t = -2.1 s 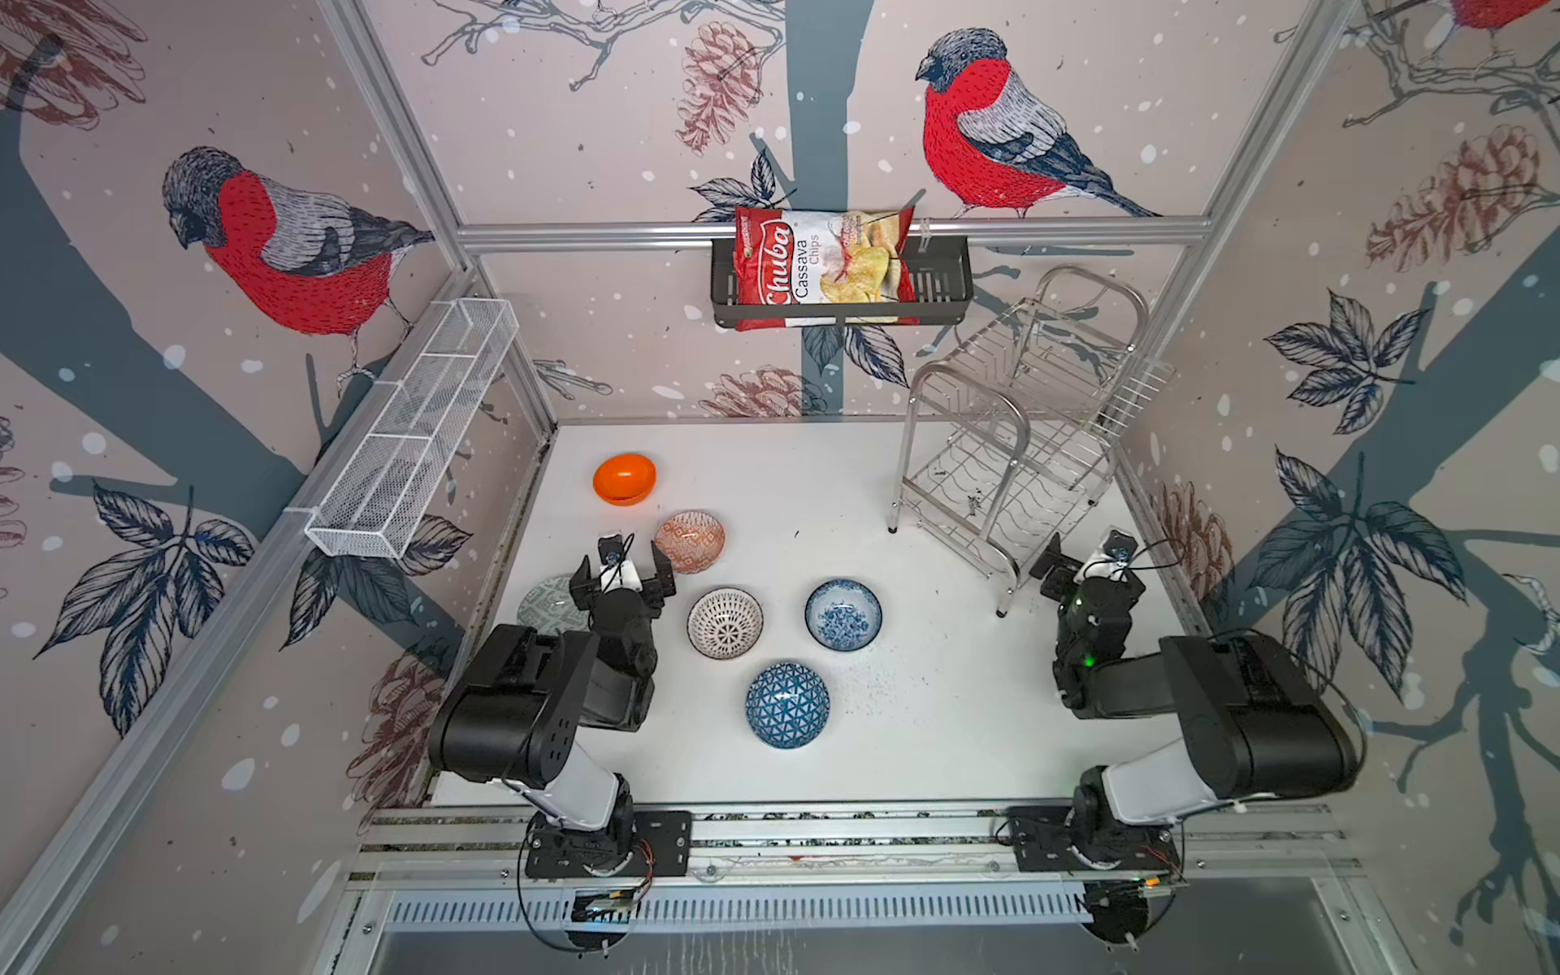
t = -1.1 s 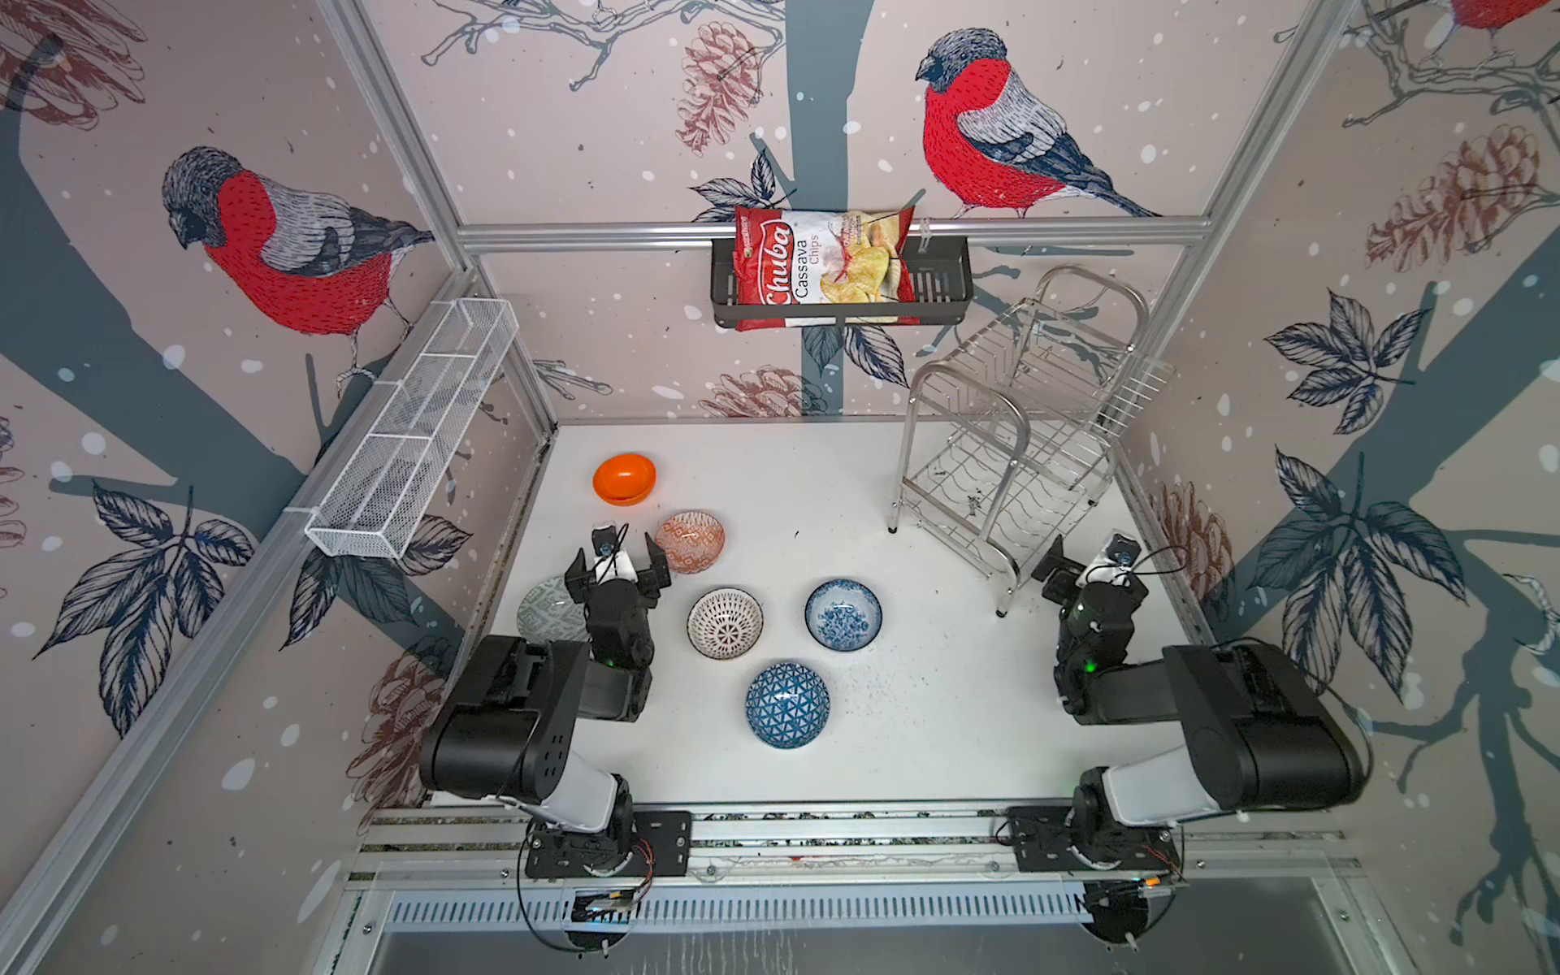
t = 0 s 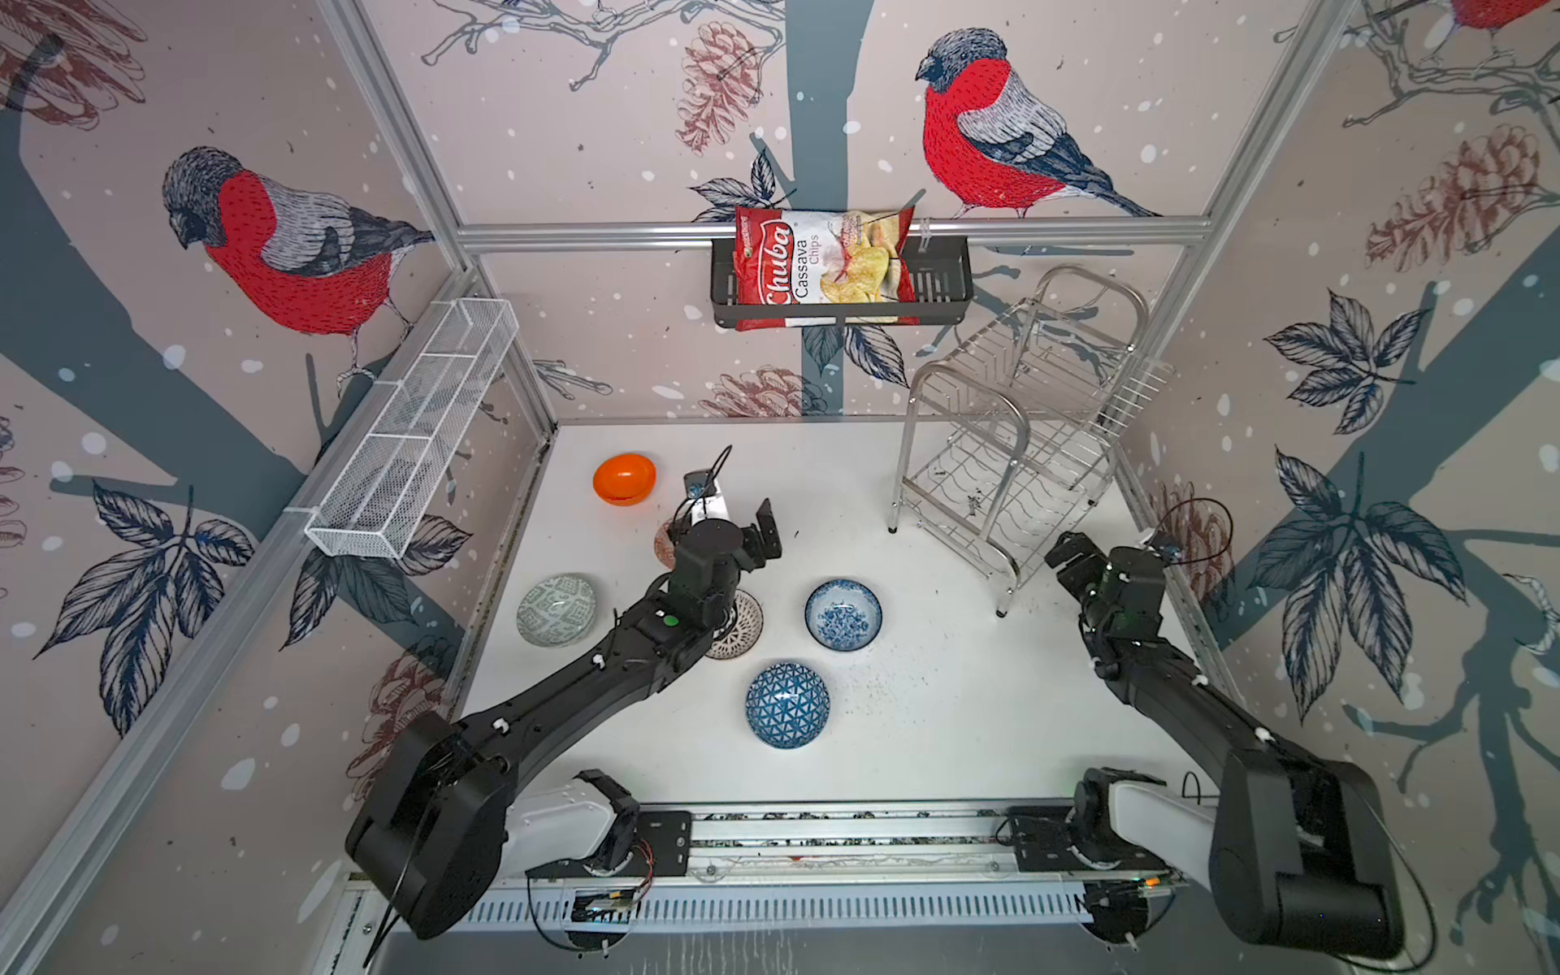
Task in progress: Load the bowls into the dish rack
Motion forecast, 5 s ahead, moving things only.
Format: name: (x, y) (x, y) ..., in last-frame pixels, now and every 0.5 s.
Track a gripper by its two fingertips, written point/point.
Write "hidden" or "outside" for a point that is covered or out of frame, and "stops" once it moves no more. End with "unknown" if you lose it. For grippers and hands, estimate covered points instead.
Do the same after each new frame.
metal wire dish rack: (1019, 439) (1019, 439) (1003, 434) (988, 429) stops
white bowl with blue floral pattern: (843, 614) (843, 614) (843, 614) (843, 614) (843, 614) (842, 614) (850, 615) (873, 618) (939, 612) (1029, 605) (1049, 609)
robot's left gripper: (701, 509)/(763, 501) (745, 520)/(805, 518) (749, 528)/(807, 527) (741, 534)/(800, 534) (750, 545)/(809, 545) (750, 558)/(808, 560) (743, 570)/(801, 572) stops
robot's right gripper: (1067, 535)/(1108, 577) (1030, 542)/(1052, 571) (1001, 554)/(1009, 568) (946, 536)/(959, 557) (908, 563)/(950, 577) (865, 598)/(906, 597) (861, 615)/(878, 614) (868, 611)/(872, 611) (983, 623)/(988, 625) (1063, 625)/(1067, 628) (1073, 635)/(1077, 639)

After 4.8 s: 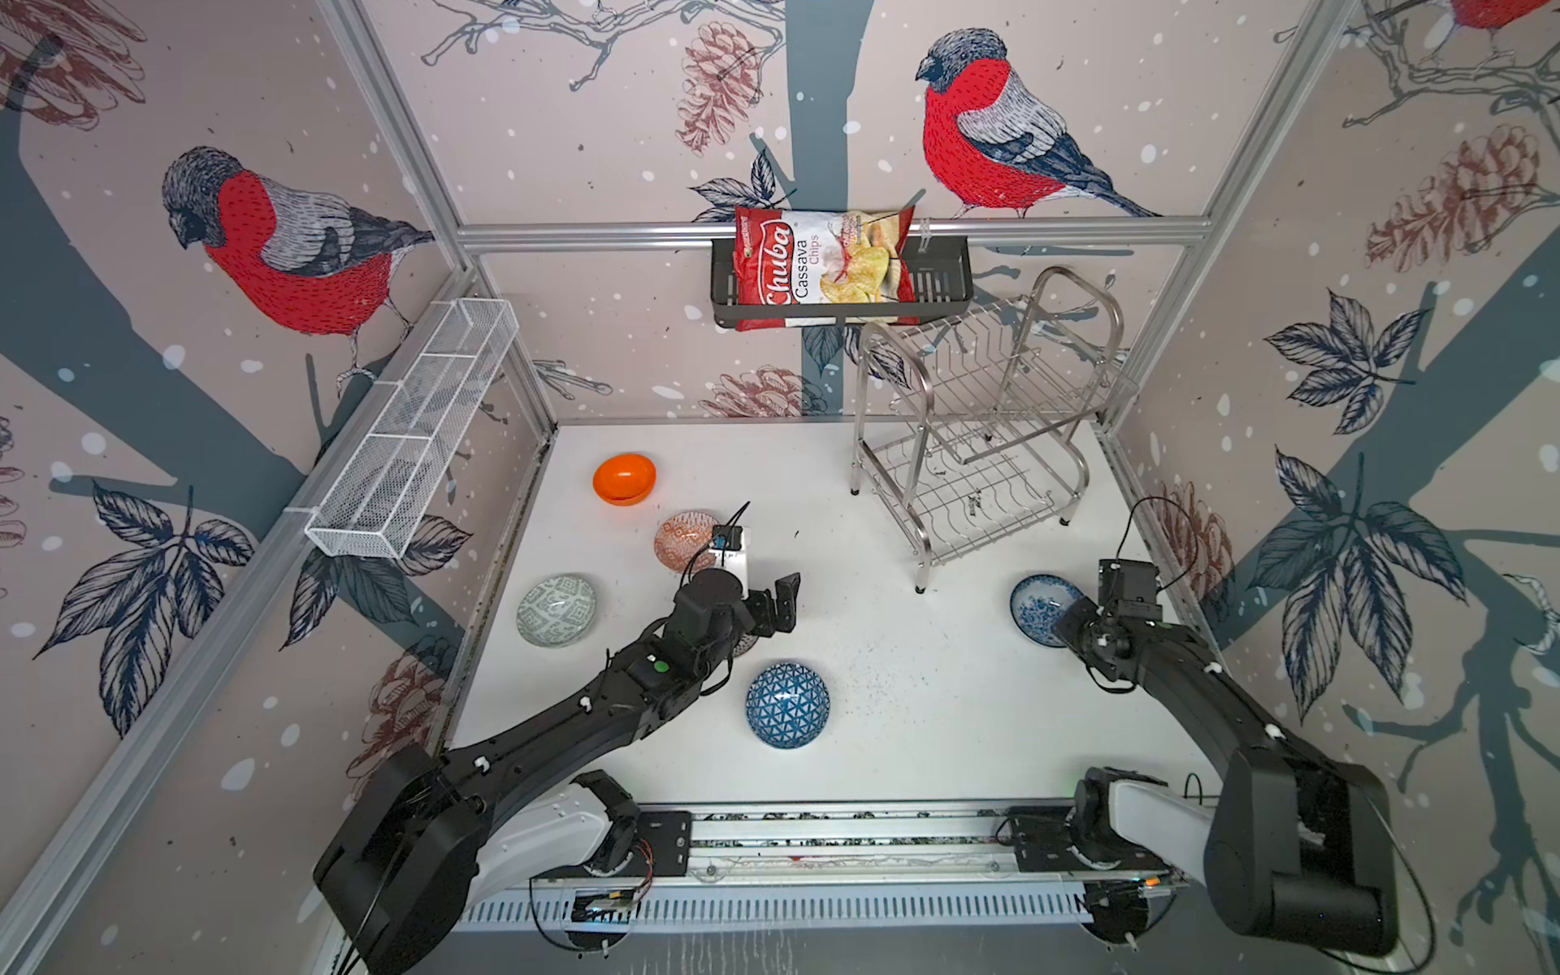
robot's left gripper: (740, 570)/(797, 577) (740, 570)/(797, 577) (748, 576)/(803, 585) (782, 562)/(835, 571) (793, 560)/(846, 569) (796, 558)/(849, 568) (792, 559)/(846, 570) (804, 534)/(858, 546) (812, 548)/(864, 563) stops
robot's right gripper: (1073, 633)/(1077, 637) (1067, 624)/(1086, 642) (1068, 555)/(1118, 598) (1066, 480)/(1116, 516) (1073, 480)/(1116, 511) (1061, 468)/(1094, 490) (1041, 484)/(1063, 497) (1053, 474)/(1085, 493) (1059, 451)/(1093, 468) (1057, 473)/(1072, 477) (1041, 501)/(1053, 505)

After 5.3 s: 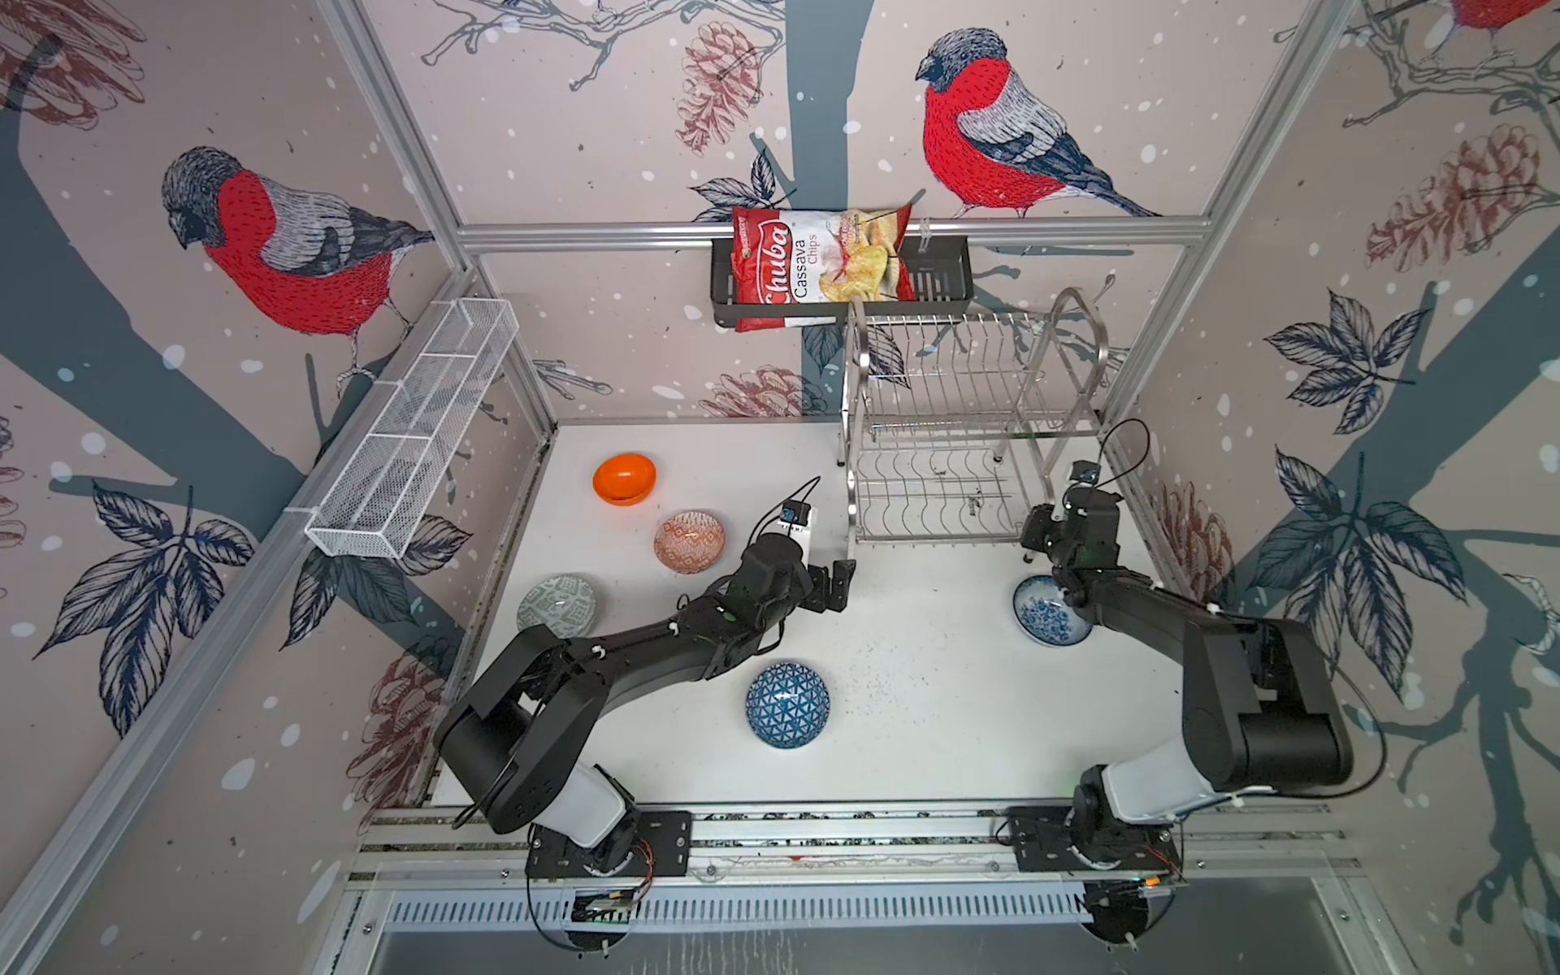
metal wire dish rack: (968, 424) (968, 424) (978, 424) (979, 422) (968, 422) (960, 422) (937, 426) (912, 431) (893, 429) (875, 427) (862, 426)
robot's left gripper: (800, 550)/(854, 564) (825, 524)/(877, 529) (846, 518)/(884, 517) (837, 524)/(875, 523) (841, 519)/(874, 518) (847, 523)/(861, 522) (828, 528)/(837, 528) (809, 539)/(818, 539) (785, 532)/(794, 532) (767, 533)/(776, 533) (754, 527)/(762, 527)
robot's right gripper: (1037, 507)/(1049, 511) (1046, 486)/(1068, 496) (1047, 495)/(1072, 508) (1036, 505)/(1049, 510) (1031, 506)/(1044, 511) (1029, 506)/(1042, 510) (1009, 507)/(1022, 510) (992, 514)/(1005, 516) (974, 511)/(985, 512) (955, 514)/(966, 515) (941, 512)/(951, 513)

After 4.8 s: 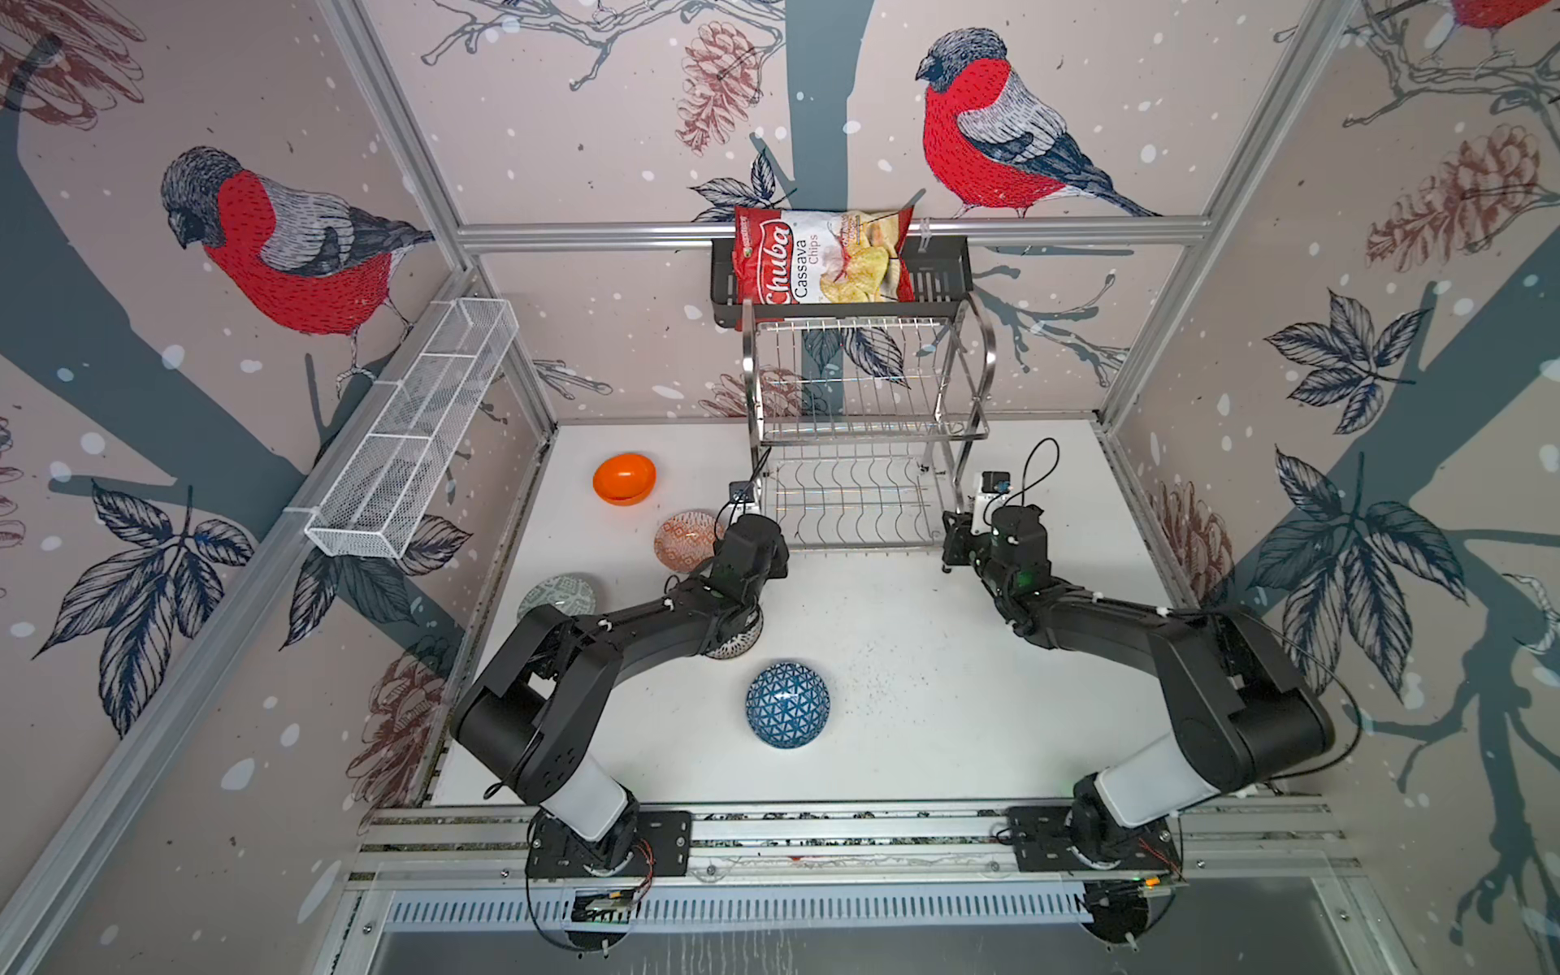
robot's left gripper: (757, 529)/(766, 529) (752, 526)/(760, 526) (748, 527)/(760, 526) (741, 526)/(766, 521) (731, 523)/(774, 515) (725, 522)/(780, 511) (722, 533)/(777, 522) (771, 541)/(827, 538) (836, 553)/(891, 560) (871, 542)/(926, 555) (874, 549)/(928, 569)
robot's right gripper: (944, 514)/(955, 515) (939, 512)/(949, 512) (935, 510)/(946, 511) (939, 511)/(950, 511) (933, 507)/(960, 512) (929, 503)/(976, 512) (945, 494)/(994, 507) (997, 518)/(1047, 545) (1067, 563)/(1117, 607) (1066, 592)/(1109, 632) (1055, 607)/(1075, 626)

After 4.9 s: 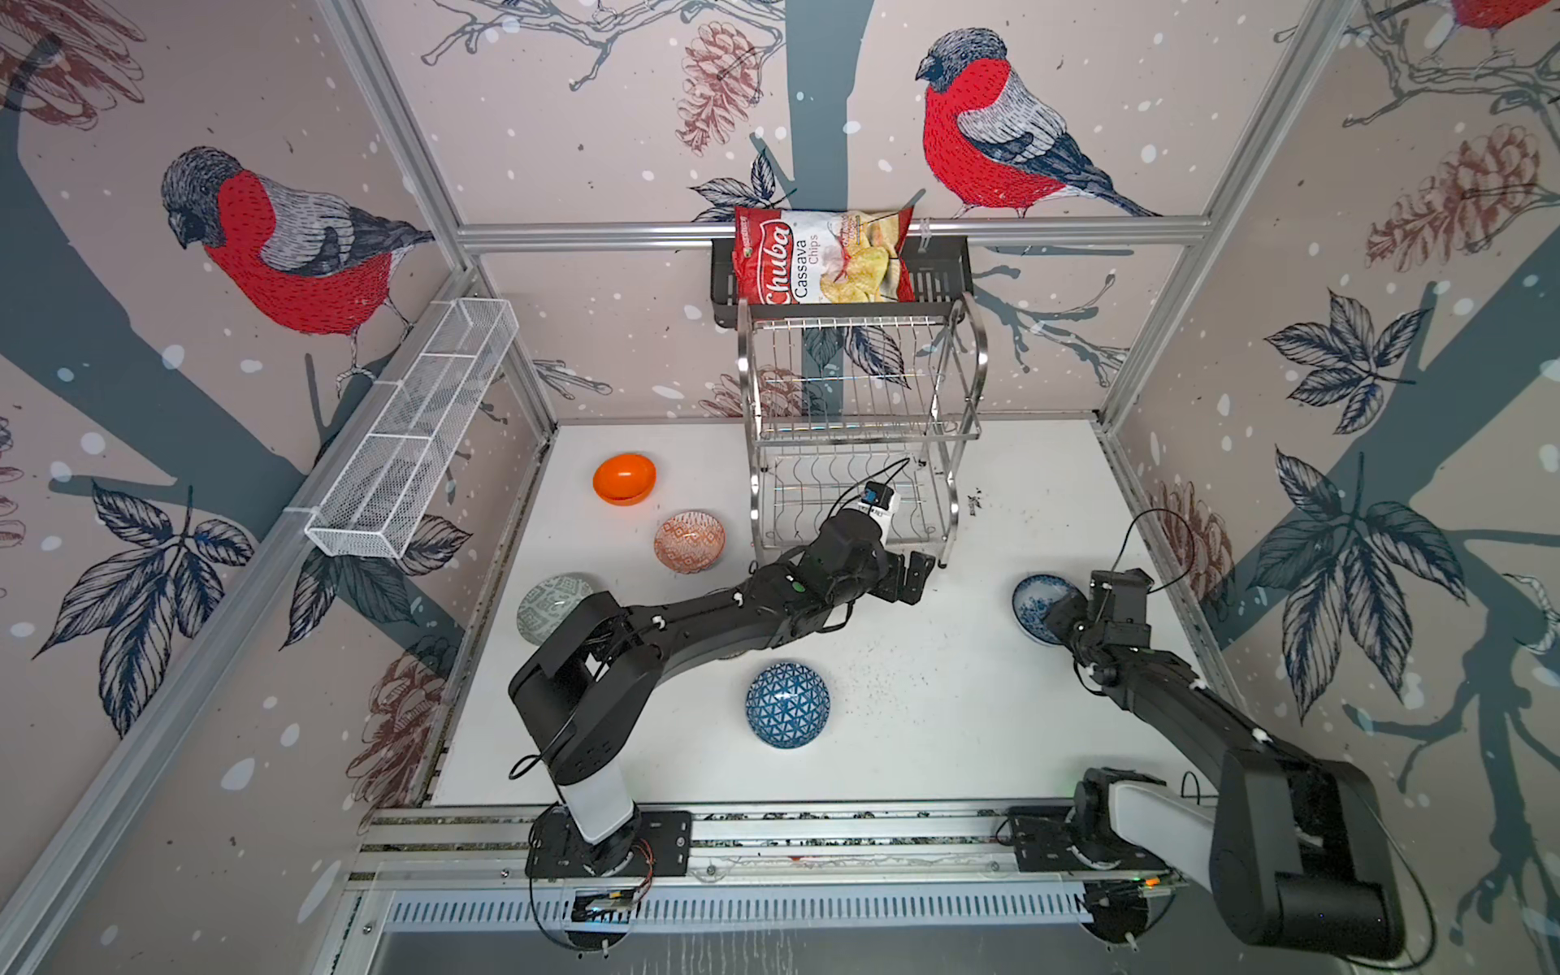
white bowl with blue floral pattern: (1051, 609) (1024, 587) (1021, 570) (1021, 570) (1021, 570) (1021, 570) (1021, 570) hidden hidden (990, 566) (943, 543)
robot's left gripper: (879, 542)/(933, 560) (863, 565)/(915, 588) (860, 562)/(913, 585) (851, 557)/(905, 579) (851, 554)/(905, 577) (851, 554)/(905, 577) (851, 555)/(905, 577) (851, 555)/(905, 578) (846, 546)/(901, 567) (799, 543)/(855, 558) (754, 550)/(809, 560)
robot's right gripper: (1054, 606)/(1080, 630) (1050, 592)/(1060, 600) (1038, 547)/(1068, 567) (986, 552)/(1027, 564) (979, 576)/(1005, 580) (984, 573)/(1001, 576) (997, 570)/(1005, 572) (1002, 564)/(1007, 565) (990, 563)/(995, 565) (971, 553)/(974, 555) (908, 539)/(911, 539)

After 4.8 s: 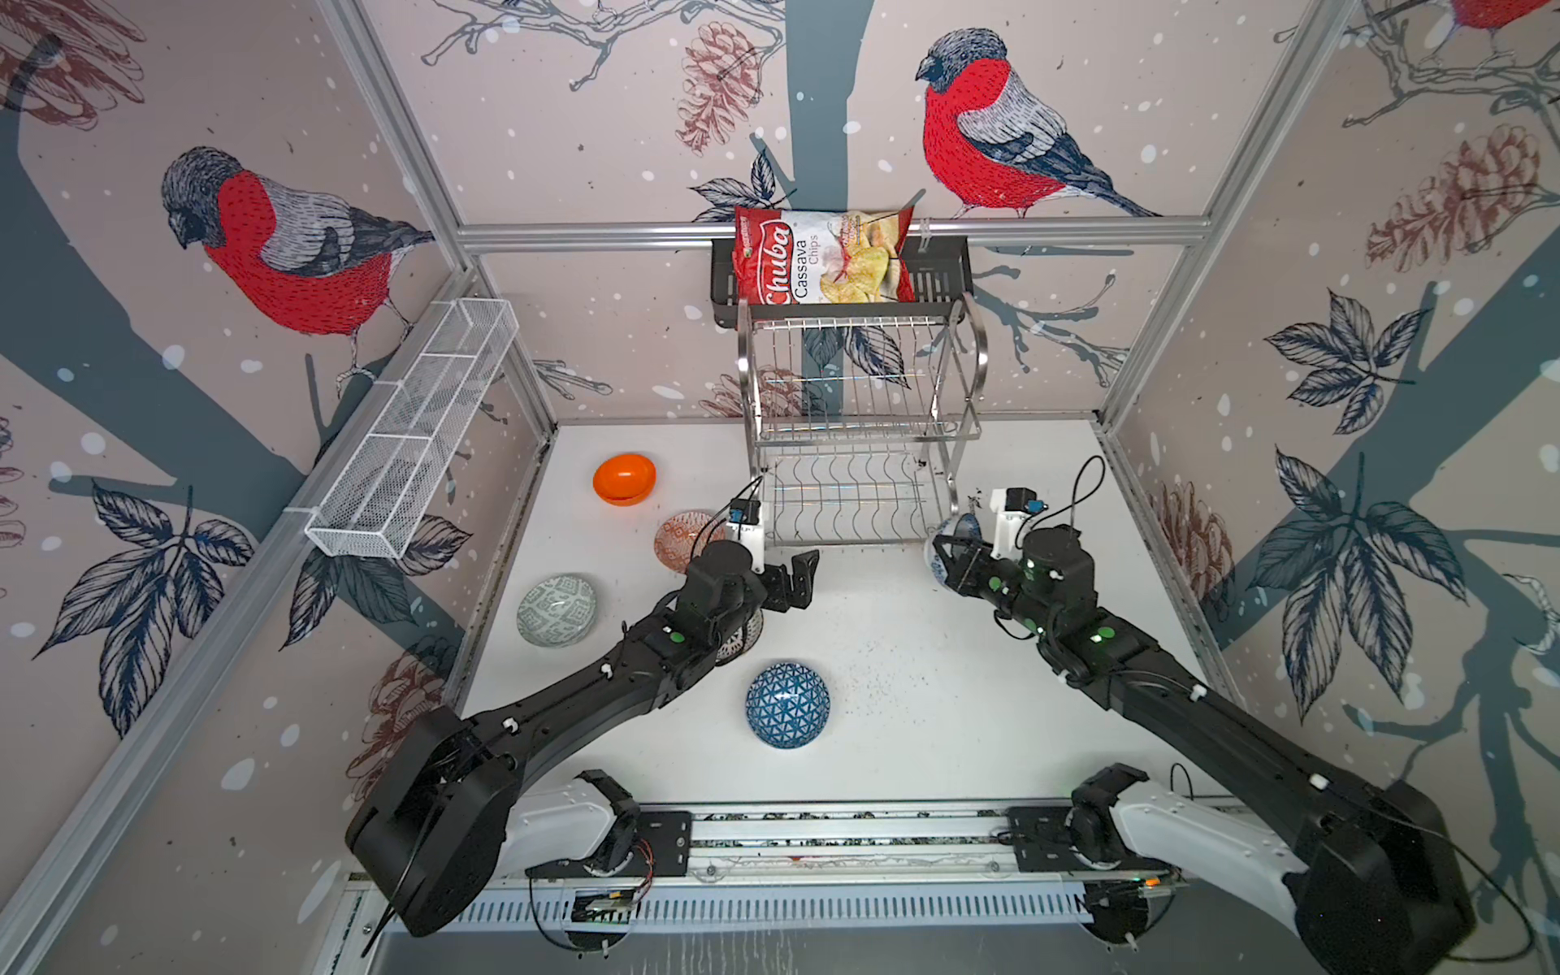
white bowl with blue floral pattern: (958, 548) (919, 535) (881, 522) (855, 511) (838, 501) (819, 490) (802, 479) (792, 472) stops
robot's left gripper: (762, 545)/(818, 555) (747, 549)/(802, 558) (745, 549)/(800, 557) (739, 548)/(795, 554) stops
robot's right gripper: (936, 539)/(939, 540) (885, 527)/(888, 527) (861, 506)/(863, 506) (845, 499)/(847, 500) (829, 486)/(831, 488) (815, 469)/(817, 471) (801, 454)/(802, 456) (797, 445)/(797, 447) stops

